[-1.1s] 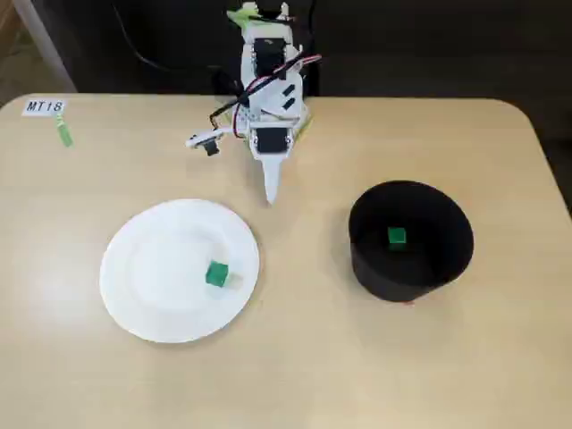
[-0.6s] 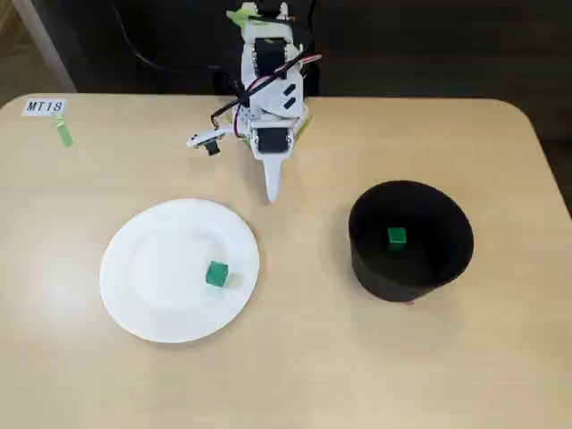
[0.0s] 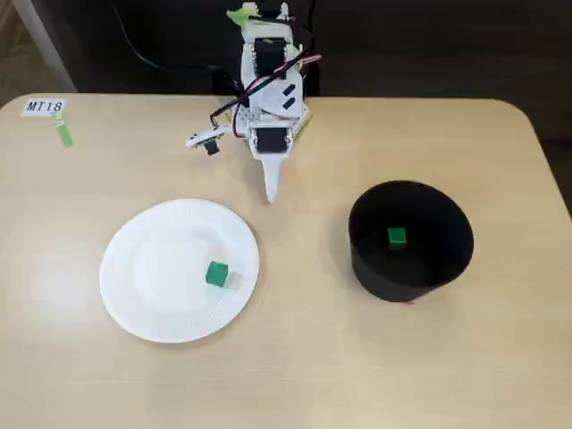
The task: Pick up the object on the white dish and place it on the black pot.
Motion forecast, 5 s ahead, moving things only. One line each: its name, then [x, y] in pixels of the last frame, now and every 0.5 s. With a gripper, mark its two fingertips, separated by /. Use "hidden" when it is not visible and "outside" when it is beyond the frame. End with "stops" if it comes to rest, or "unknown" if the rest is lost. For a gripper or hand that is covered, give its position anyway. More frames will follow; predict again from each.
small green cube: [216, 273] [216, 273] [216, 273] [216, 273] [216, 273] [216, 273] [216, 273] [216, 273] [216, 273] [219, 270] [227, 255]
gripper: [271, 198]/[271, 198] [271, 198]/[271, 198] [274, 185]/[274, 185] [254, 193]/[254, 193] [227, 203]/[227, 203] [216, 240]/[216, 240] [231, 241]/[225, 260] [227, 244]/[210, 288] [225, 255]/[210, 293] [224, 264]/[219, 276] [218, 261]/[214, 273]

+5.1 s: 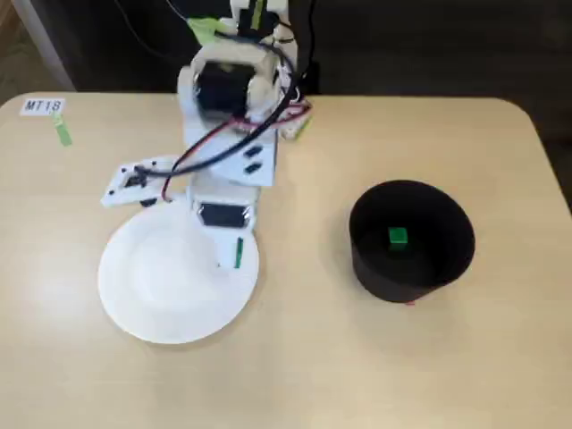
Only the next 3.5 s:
small green cube: [229, 252] [405, 175] [398, 207] [392, 239] [387, 265] stops
gripper: [229, 254]/[226, 266] [400, 178]/[410, 185] [403, 210]/[412, 219] [394, 232]/[403, 242] [406, 221]/[434, 247] [337, 96]/[337, 96] [275, 67]/[275, 67] [275, 186]/[275, 186]

